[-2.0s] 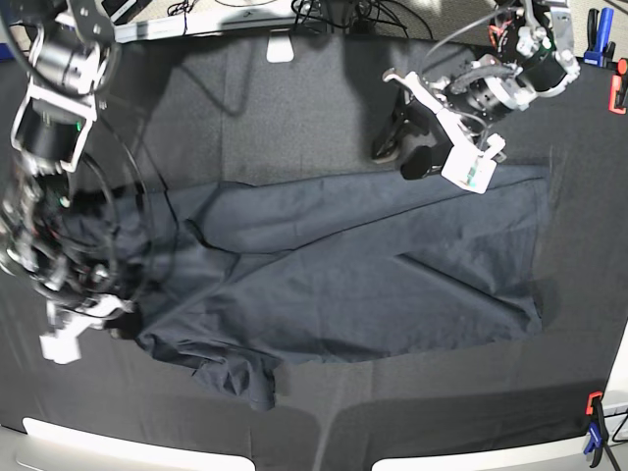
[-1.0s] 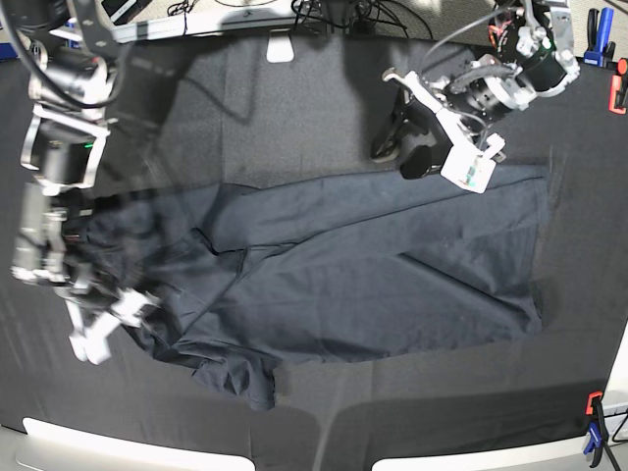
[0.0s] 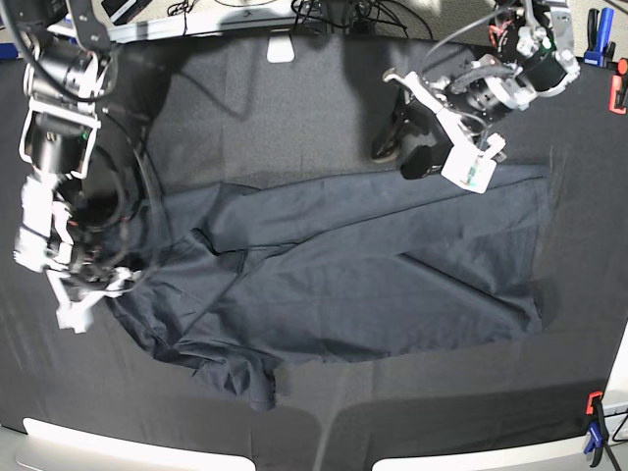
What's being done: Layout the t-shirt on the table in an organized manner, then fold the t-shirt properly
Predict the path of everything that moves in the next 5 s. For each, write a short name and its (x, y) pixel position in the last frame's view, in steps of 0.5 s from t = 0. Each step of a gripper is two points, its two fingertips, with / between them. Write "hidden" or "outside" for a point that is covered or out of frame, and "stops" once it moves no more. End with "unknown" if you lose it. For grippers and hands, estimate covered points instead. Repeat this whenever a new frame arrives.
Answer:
robot's right gripper: (128, 289)/(107, 287) (156, 300)/(134, 299) (147, 322)/(147, 322) (171, 335)/(170, 335) (177, 306)/(176, 306) (233, 296)/(233, 296) (266, 314)/(266, 314) (268, 236)/(262, 237) (225, 230)/(211, 235) (140, 198)/(124, 202) (138, 222)/(125, 220)

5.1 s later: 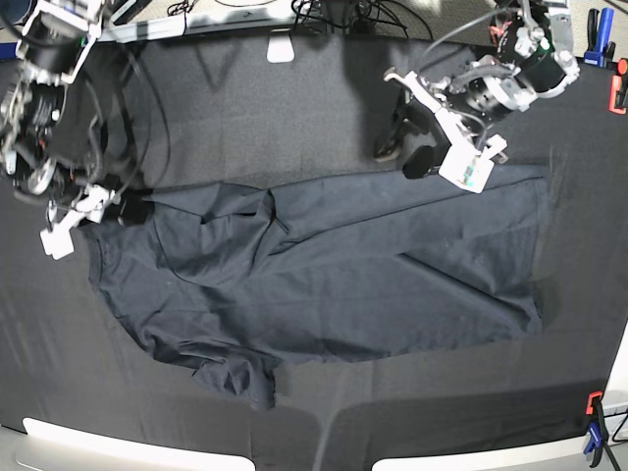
robot's left gripper: (404, 176)/(377, 160) (404, 176)/(377, 160) (404, 176)/(378, 160) (404, 174)/(378, 157) (391, 190)/(365, 173) (319, 203)/(296, 191) (271, 205)/(251, 196) (239, 204)/(233, 202) (216, 142)/(215, 141) (215, 174)/(196, 154) (263, 220)/(238, 207)
robot's right gripper: (137, 223)/(123, 221) (125, 227)/(110, 224) (108, 264)/(92, 260) (75, 269)/(59, 262) (81, 282)/(67, 277) (70, 270)/(54, 269) (65, 239)/(49, 239) stops

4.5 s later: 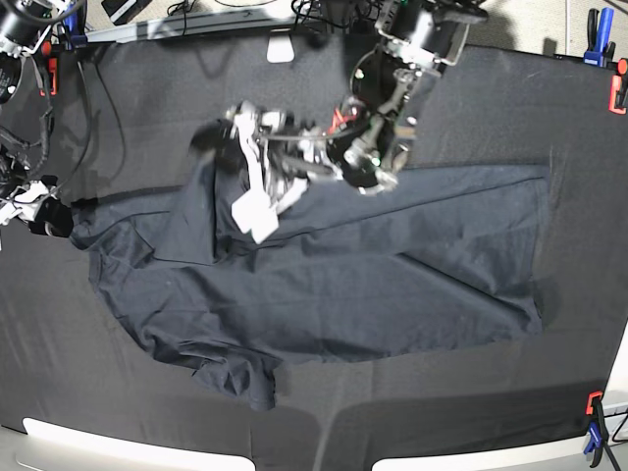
robot's left gripper: (215, 174)/(196, 154) (263, 220)/(238, 207) (256, 213)/(235, 203) (237, 207)/(236, 207) (265, 219)/(243, 209) (252, 199)/(236, 191) (236, 202)/(235, 202) (258, 245)/(257, 245) (339, 282)/(338, 282) (349, 287)/(326, 280) (389, 287)/(367, 279)
robot's right gripper: (66, 238)/(50, 238) (66, 238)/(50, 238) (66, 238)/(50, 238) (66, 238)/(50, 238) (66, 238)/(50, 238) (66, 238)/(50, 238) (66, 238)/(50, 238) (68, 234)/(51, 233) (68, 233)/(51, 233) (65, 260)/(48, 260) (100, 300)/(83, 300)

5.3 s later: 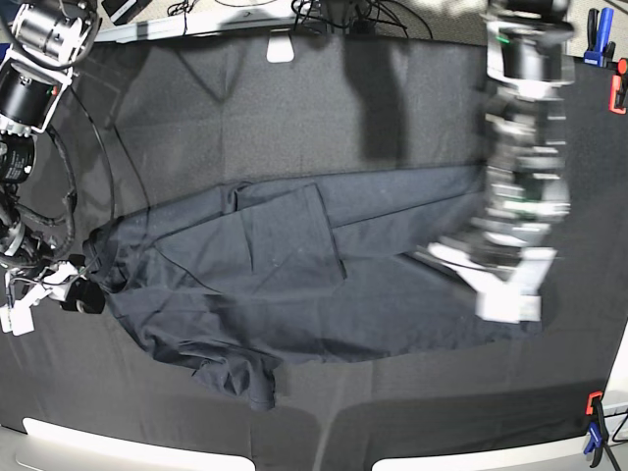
robot's left gripper: (500, 305)/(479, 306) (531, 324)/(514, 329) (567, 334)/(550, 340) (539, 324)/(522, 330) (550, 342)/(534, 349) (531, 335)/(514, 341) (522, 313)/(506, 318) (506, 323)/(505, 323) (507, 319)/(506, 319) (506, 316)/(505, 317) (512, 317)/(500, 320)
robot's right gripper: (98, 310)/(81, 310) (101, 297)/(84, 298) (103, 289)/(86, 290) (103, 289)/(86, 290) (103, 289)/(86, 290) (103, 290)/(86, 290) (106, 294)/(90, 294) (107, 292)/(91, 293) (129, 322)/(105, 326) (119, 355)/(95, 352) (120, 340)/(97, 337)

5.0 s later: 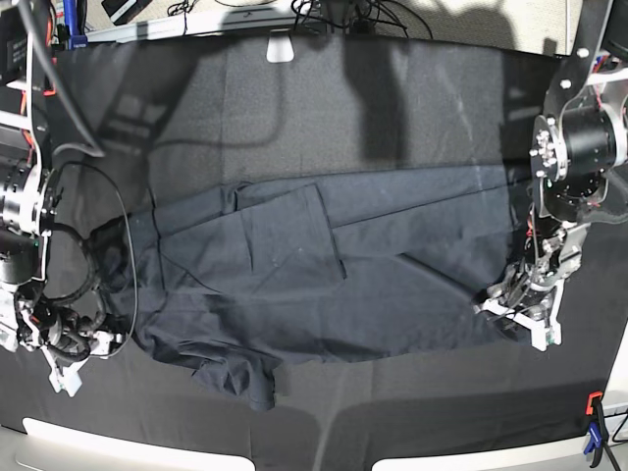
dark blue-grey t-shirt: (320, 274) (320, 274) (320, 274) (319, 275) (319, 276) (319, 276) (319, 276) (319, 276) (319, 276) (320, 277) (296, 255)
robot's left gripper: (512, 317)/(500, 320) (546, 335)/(528, 335) (541, 243)/(524, 229) (523, 190)/(514, 172) (528, 183)/(527, 181) (528, 181)/(527, 179) (526, 181)/(525, 179) (526, 181)/(525, 180) (526, 181)/(525, 180) (526, 182)/(525, 180) (515, 162)/(514, 160)
robot's right gripper: (120, 340)/(97, 337) (121, 339)/(98, 336) (127, 344)/(104, 342) (130, 356)/(107, 354) (133, 349)/(112, 346) (135, 322)/(118, 331) (128, 216)/(112, 233) (126, 203)/(113, 223) (134, 214)/(129, 238) (123, 228)/(121, 237) (77, 203)/(76, 206)

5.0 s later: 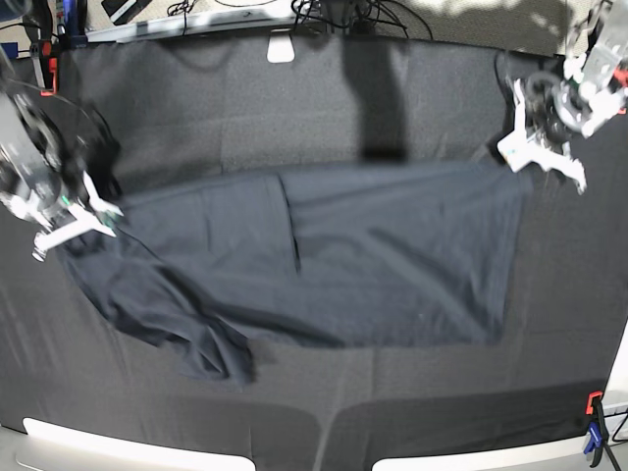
dark blue-grey t-shirt: (296, 258) (298, 212) (295, 182) (293, 170) stops
robot's left gripper: (515, 166)/(514, 164) (533, 100)/(532, 99) (537, 63)/(536, 61) (569, 101)/(555, 75) (601, 147)/(585, 122) (618, 227)/(592, 215) (553, 267)/(533, 269) (516, 267)/(497, 269) (491, 254)/(490, 254) stops
robot's right gripper: (80, 206)/(79, 208) (76, 146)/(75, 148) (79, 93)/(77, 95) (94, 76)/(91, 83) (86, 127)/(81, 134) (120, 238)/(89, 257) (150, 263)/(119, 273) (148, 265)/(118, 274) (138, 279)/(106, 289) (130, 276)/(104, 279) (140, 263)/(114, 268)

